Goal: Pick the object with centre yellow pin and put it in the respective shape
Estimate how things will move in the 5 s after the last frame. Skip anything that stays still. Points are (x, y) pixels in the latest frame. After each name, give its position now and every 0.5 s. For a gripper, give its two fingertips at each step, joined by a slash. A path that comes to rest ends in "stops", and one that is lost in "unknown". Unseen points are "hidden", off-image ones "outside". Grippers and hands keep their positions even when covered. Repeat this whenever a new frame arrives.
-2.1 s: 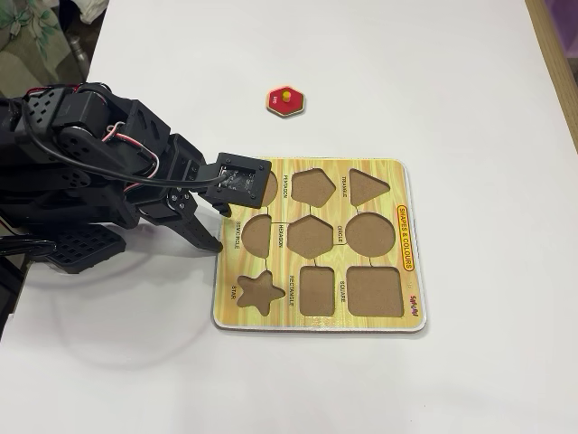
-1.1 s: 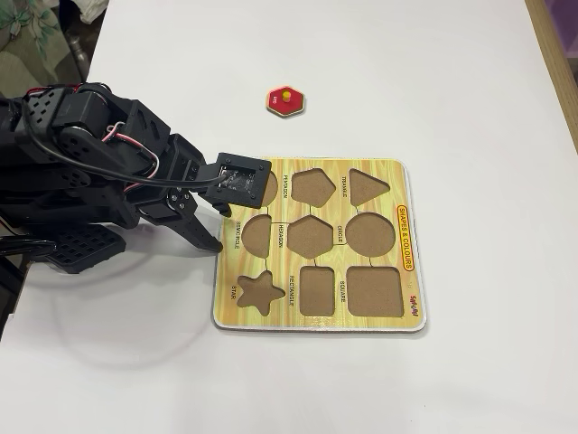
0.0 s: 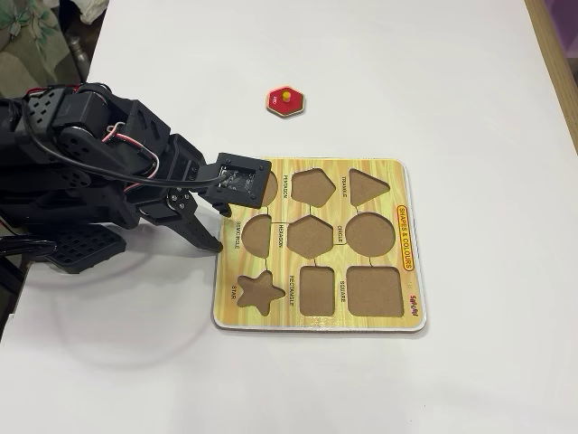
gripper: (230, 222)/(221, 250) (230, 222)/(221, 250) (230, 222)/(221, 251) (227, 223)/(217, 252) (217, 214)/(207, 243) (251, 174)/(245, 205) (268, 110)/(276, 135) (285, 77)/(298, 99) (292, 68)/(307, 87) (291, 72)/(306, 90) (287, 87)/(302, 105)

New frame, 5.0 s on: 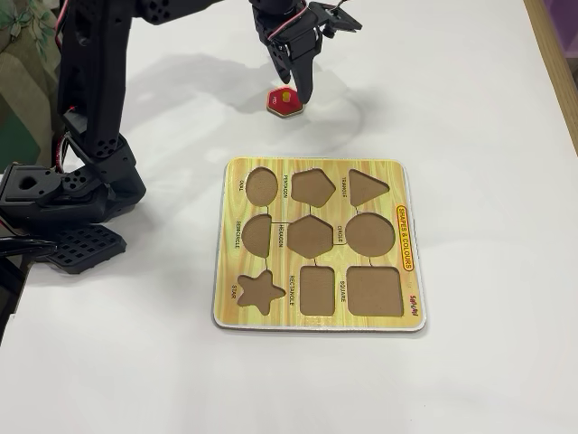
red hexagon piece with yellow pin: (285, 101) (285, 101) (285, 102) (284, 102) (289, 104) (318, 116) (332, 147) (306, 193) (295, 221) (307, 237) (308, 237)
gripper: (287, 87)/(302, 105) (285, 95)/(299, 112) (283, 100)/(290, 109) (284, 99)/(287, 103) (286, 101)/(288, 104) (321, 109)/(323, 112) (352, 142)/(355, 146) (306, 191)/(307, 196) (294, 218)/(296, 223) (305, 232)/(308, 237) (307, 226)/(310, 231)

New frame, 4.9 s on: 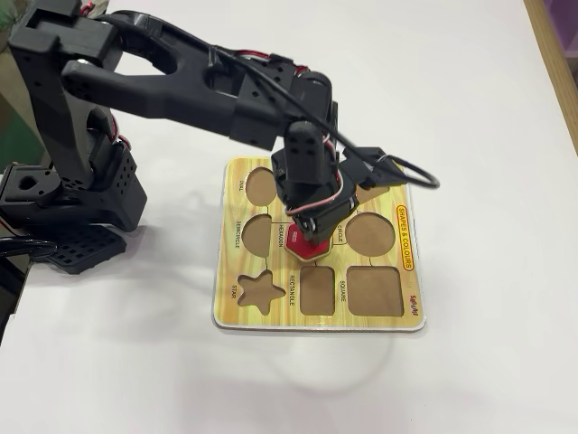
red hexagon piece with yellow pin: (308, 240) (306, 225) (311, 229) (316, 233) (321, 237) (316, 236) (312, 235) stops
gripper: (307, 231)/(310, 235) (305, 219)/(307, 224) (323, 222)/(326, 226) (323, 228)/(327, 232) (317, 230)/(320, 234) (297, 228)/(300, 232) (301, 228)/(304, 232) (301, 229)/(321, 253) (329, 203)/(347, 231) (280, 191)/(279, 225) (251, 195)/(243, 229)

